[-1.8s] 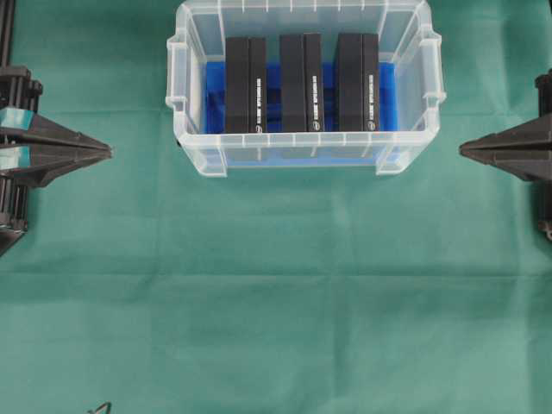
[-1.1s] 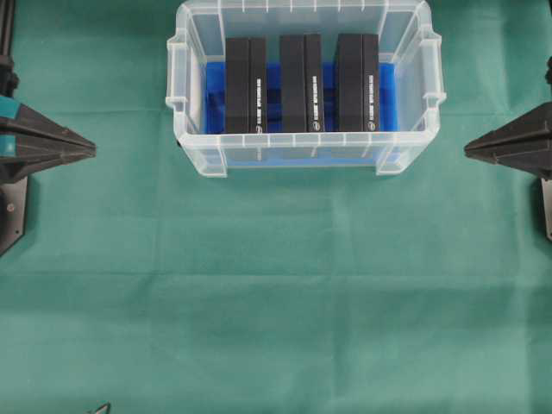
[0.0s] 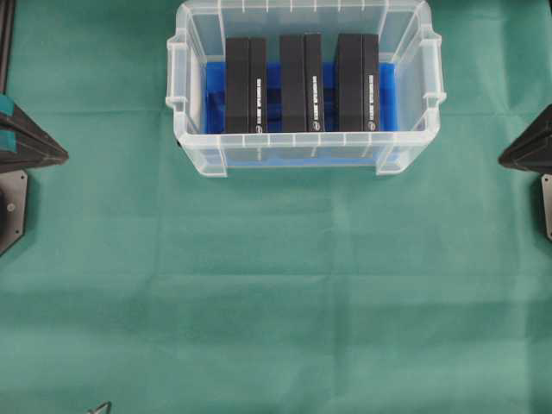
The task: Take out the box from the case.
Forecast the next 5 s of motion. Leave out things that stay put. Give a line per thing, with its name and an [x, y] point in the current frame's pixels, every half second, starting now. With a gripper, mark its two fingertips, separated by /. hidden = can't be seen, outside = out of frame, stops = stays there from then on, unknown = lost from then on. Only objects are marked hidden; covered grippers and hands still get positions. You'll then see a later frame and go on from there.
robot's left gripper: [63, 152]/[63, 153] [44, 158]/[45, 159] [39, 149]/[40, 149] [30, 152]/[32, 152] [42, 99]/[44, 99] [40, 54]/[46, 54] [12, 56]/[69, 58] [13, 63]/[72, 67] stops
robot's right gripper: [509, 163]/[509, 160] [534, 167]/[536, 164] [529, 147]/[532, 146] [532, 143]/[535, 142] [534, 87]/[537, 87] [524, 49]/[527, 48] [520, 58]/[528, 58] [484, 60]/[550, 56] [480, 56]/[547, 55] [477, 48]/[543, 50] [452, 46]/[518, 49]

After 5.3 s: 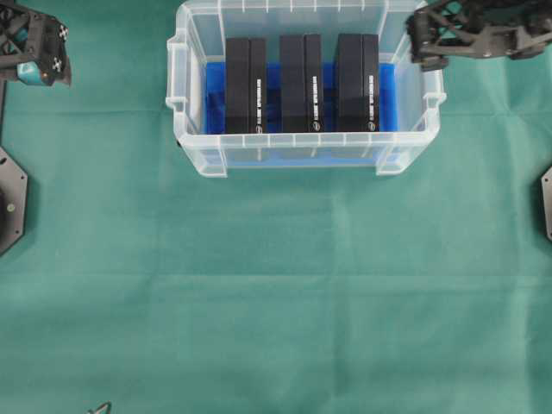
robot's right gripper: [424, 49]/[491, 49] [366, 47]/[432, 45] [306, 55]/[371, 53] [271, 63]/[335, 60] [269, 66]/[333, 63] [268, 67]/[333, 64] [268, 66]/[332, 63] [265, 69]/[328, 65] [268, 76]/[330, 71] [270, 82]/[331, 77] [269, 86]/[328, 81]

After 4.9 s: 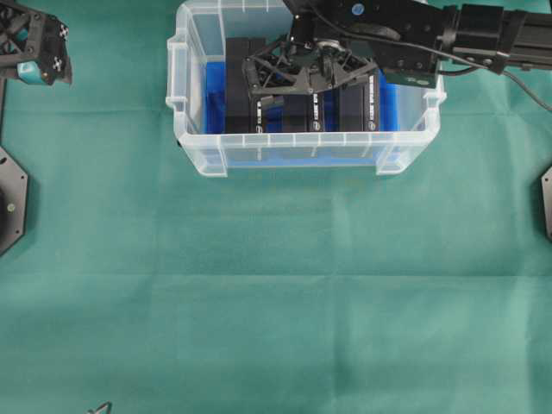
black box: [302, 93] [302, 93] [302, 93] [302, 93] [305, 93] [306, 86] [305, 67] [308, 44] [309, 26] [310, 18] [311, 17]
robot's right gripper: [269, 86]/[329, 81] [268, 87]/[326, 82] [274, 85]/[319, 82] [276, 84]/[318, 82] [285, 87]/[328, 85] [279, 75]/[324, 73] [274, 44]/[323, 44] [279, 14]/[332, 14] outside stops

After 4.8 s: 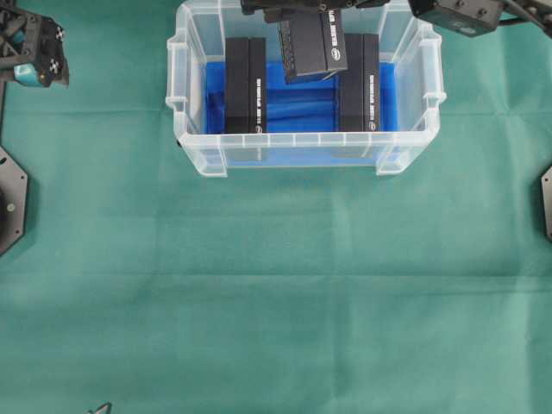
black box: [310, 17] [311, 16] [308, 38] [300, 91] [293, 168] [293, 214] [295, 233] [298, 252] [299, 257] [299, 260] [299, 263]
robot's right gripper: outside outside [280, 10]/[336, 10] [266, 60]/[324, 62] [260, 142]/[319, 143] [264, 207]/[323, 209] [261, 213]/[320, 213] [272, 228]/[327, 228] [285, 241]/[332, 241] [281, 244]/[325, 244] [277, 246]/[321, 246]

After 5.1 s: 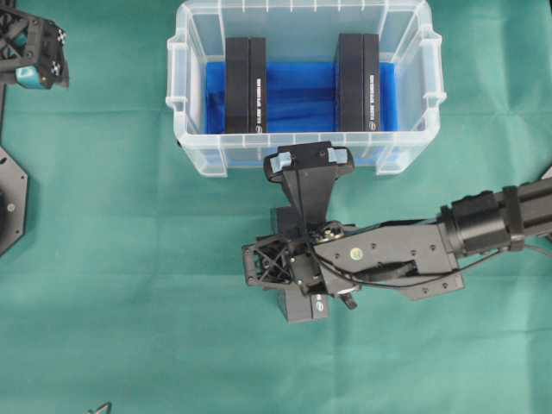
robot's left gripper: [10, 68]/[70, 72] [10, 69]/[70, 73] [10, 69]/[70, 73] [10, 70]/[70, 73] [12, 74]/[72, 78] [12, 79]/[73, 82] [13, 80]/[74, 83] [18, 80]/[78, 83] [18, 80]/[78, 83] [18, 80]/[79, 83] [70, 61]/[131, 65]
robot's right gripper: [278, 248]/[322, 248] [270, 249]/[330, 250] [265, 238]/[329, 239] [266, 214]/[337, 214] [294, 211]/[365, 212] [411, 218]/[482, 220] [470, 203]/[538, 203] [463, 112]/[530, 111] [477, 46]/[542, 47] [473, 44]/[537, 46] [473, 44]/[537, 46]

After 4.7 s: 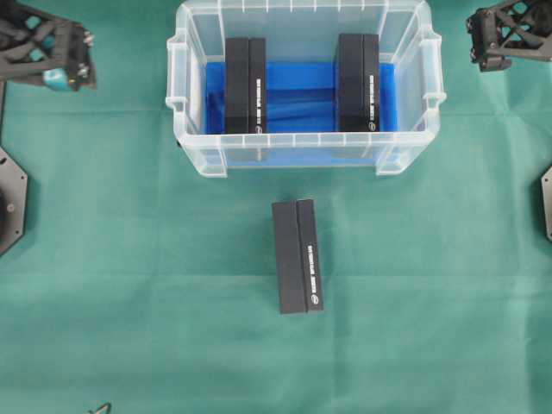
robot's left gripper: [34, 72]/[94, 76] [100, 56]/[161, 61] [188, 60]/[251, 68] [211, 66]/[275, 74] [209, 61]/[273, 68] [208, 58]/[272, 66] [207, 55]/[271, 62] [209, 54]/[272, 60] [215, 64]/[274, 70] [217, 84]/[273, 89] [219, 88]/[273, 92]
robot's right gripper: [473, 44]/[536, 46] [472, 44]/[536, 45] [469, 42]/[532, 44] [465, 39]/[528, 40] [464, 39]/[527, 40] [464, 39]/[527, 40] [464, 39]/[527, 40] [465, 41]/[527, 42] [465, 45]/[527, 45] [462, 43]/[524, 44] [458, 41]/[518, 41]

